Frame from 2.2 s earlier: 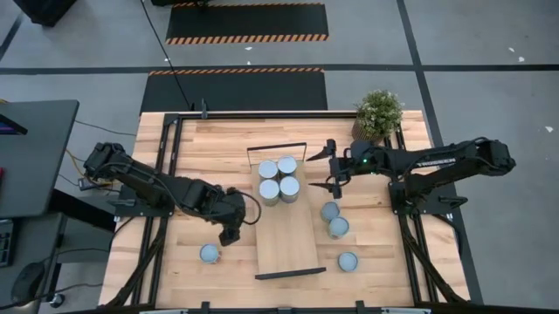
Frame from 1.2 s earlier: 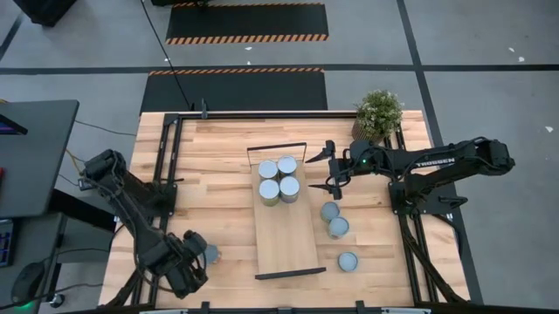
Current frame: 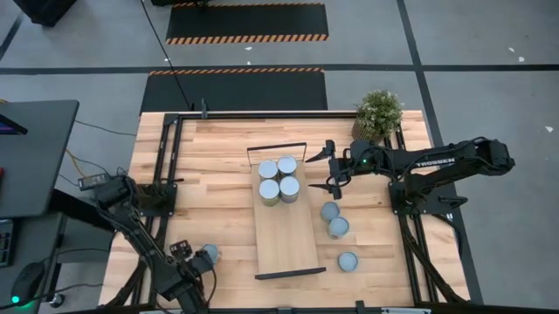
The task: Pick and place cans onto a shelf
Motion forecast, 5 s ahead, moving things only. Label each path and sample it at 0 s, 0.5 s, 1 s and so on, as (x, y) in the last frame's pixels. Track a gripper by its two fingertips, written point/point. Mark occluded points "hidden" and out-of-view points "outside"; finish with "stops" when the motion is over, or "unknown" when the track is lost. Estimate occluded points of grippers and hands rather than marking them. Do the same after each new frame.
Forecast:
robot's left gripper: (189, 259)/(196, 282) (202, 247)/(211, 269) (210, 244)/(218, 262) (227, 228)/(235, 245) (252, 221)/(259, 238) (267, 215)/(276, 231) (264, 213)/(271, 230) (266, 215)/(273, 232) stops

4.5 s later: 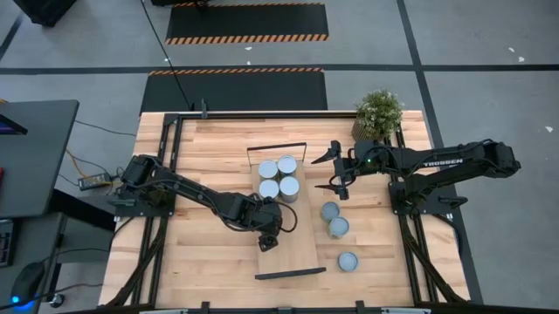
robot's left gripper: (268, 216)/(275, 233) (269, 217)/(276, 233) (269, 216)/(276, 232) (268, 209)/(276, 228) (260, 213)/(267, 236) (265, 233)/(268, 258) (281, 235)/(282, 260) (274, 228)/(275, 252) (265, 231)/(265, 256) (255, 225)/(253, 250) (251, 224)/(248, 249)
robot's right gripper: (315, 187)/(312, 164) (315, 187)/(311, 164) (314, 186)/(311, 163) (314, 186)/(311, 163) (314, 186)/(311, 163) (314, 186)/(311, 163) (314, 186)/(311, 163) (314, 187)/(311, 164) (318, 198)/(315, 175) (327, 206)/(326, 184) (335, 205)/(335, 184)

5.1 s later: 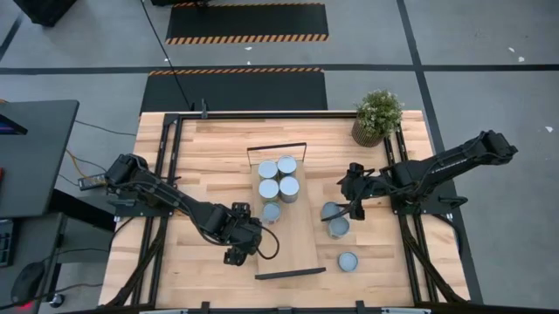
short tin can: (329, 212) (329, 212) (329, 212) (325, 211) (320, 210) (313, 211) (295, 216) (294, 215) stops
robot's right gripper: (337, 205)/(337, 184) (338, 216)/(337, 195) (333, 218)/(331, 197) (331, 219)/(329, 198) (327, 217)/(326, 201) (313, 222)/(310, 204) (296, 227)/(295, 209) (296, 226)/(296, 204) (301, 224)/(302, 201) (303, 217)/(305, 195) (330, 242)/(320, 220)

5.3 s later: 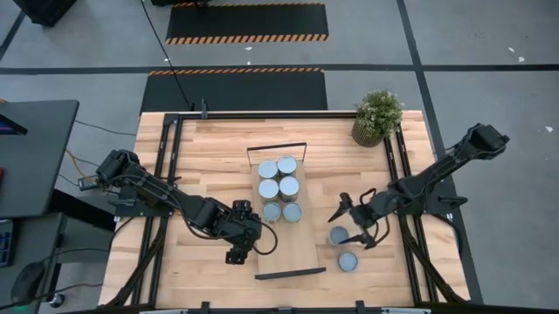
tin can with pale label: (337, 236) (337, 236) (337, 236) (336, 235) (323, 234) (309, 233) (302, 232) (302, 231) (301, 228) stops
robot's right gripper: (339, 243)/(328, 222) (338, 242)/(329, 221) (335, 248)/(326, 227) (333, 248)/(326, 230) (320, 245)/(315, 226) (304, 246)/(298, 228) (298, 246)/(292, 225) (296, 247)/(289, 224) (292, 242)/(285, 219) (300, 242)/(292, 220) (313, 235)/(304, 214)

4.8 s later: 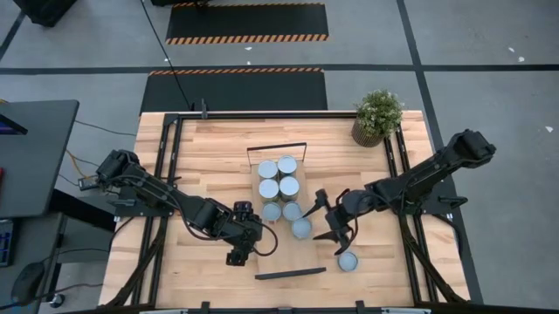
robot's right gripper: (313, 239)/(303, 218) (310, 228)/(304, 206) (310, 224)/(305, 203) (306, 229)/(301, 208) (322, 241)/(313, 220) (344, 266)/(331, 247) (348, 272)/(336, 252) (352, 277)/(340, 258) (349, 275)/(338, 255) stops

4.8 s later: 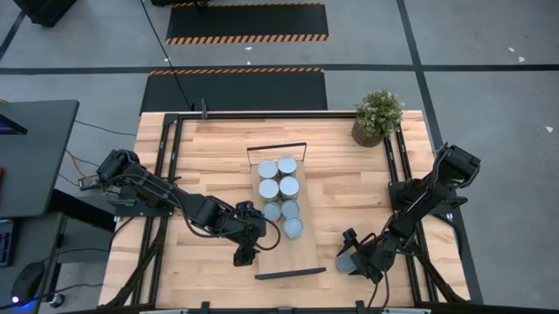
short tin can: (347, 263) (336, 250) (322, 248) (310, 251) (307, 249) (307, 249) (307, 249) (307, 249) (304, 252) stops
robot's left gripper: (260, 226)/(260, 252) (261, 227)/(261, 252) (261, 227)/(261, 252) (262, 225)/(262, 250) (263, 225)/(263, 251) (263, 225)/(263, 251) (262, 226)/(263, 251) (262, 227)/(263, 253) (262, 227)/(263, 253) (261, 230)/(259, 256) (262, 213)/(260, 240)
robot's right gripper: (349, 274)/(337, 255) (337, 261)/(330, 243) (325, 257)/(317, 238) (312, 262)/(304, 243) (311, 260)/(302, 240) (312, 260)/(302, 240) (313, 260)/(303, 240) (321, 256)/(310, 236) (315, 248)/(307, 228) (321, 240)/(315, 219) (330, 226)/(325, 204)

